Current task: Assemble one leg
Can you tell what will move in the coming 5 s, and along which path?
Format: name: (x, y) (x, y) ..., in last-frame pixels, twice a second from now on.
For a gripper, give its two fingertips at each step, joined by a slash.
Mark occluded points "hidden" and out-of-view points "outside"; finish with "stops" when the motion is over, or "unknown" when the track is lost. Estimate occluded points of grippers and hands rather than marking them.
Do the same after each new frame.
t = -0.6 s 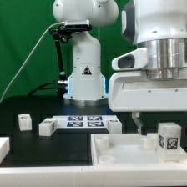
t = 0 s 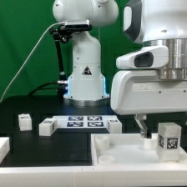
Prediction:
gripper: (150, 137)/(183, 135) (159, 137)/(175, 136) (158, 137)/(174, 138) (160, 135)/(171, 138) (163, 135)/(169, 138) (154, 133)/(177, 139) (151, 134)/(185, 137) (150, 136)/(185, 136) (156, 137)/(176, 136) (159, 136)/(175, 137) (161, 136)/(173, 138)

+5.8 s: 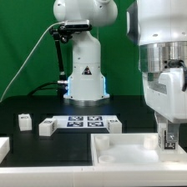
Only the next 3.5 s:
white table leg with tags: (168, 143) (168, 143) (168, 143) (168, 143) (168, 143) (165, 143) (160, 142) (160, 142)
white square tabletop: (138, 151) (138, 151) (138, 151) (138, 151) (138, 150) (136, 150) (133, 149) (132, 149)
gripper: (165, 135)/(169, 139) (157, 133)/(180, 141) (153, 134)/outside (152, 135)/outside (156, 136)/(180, 136) (157, 136)/(174, 137) (152, 135)/(168, 137) (143, 135)/(178, 138)

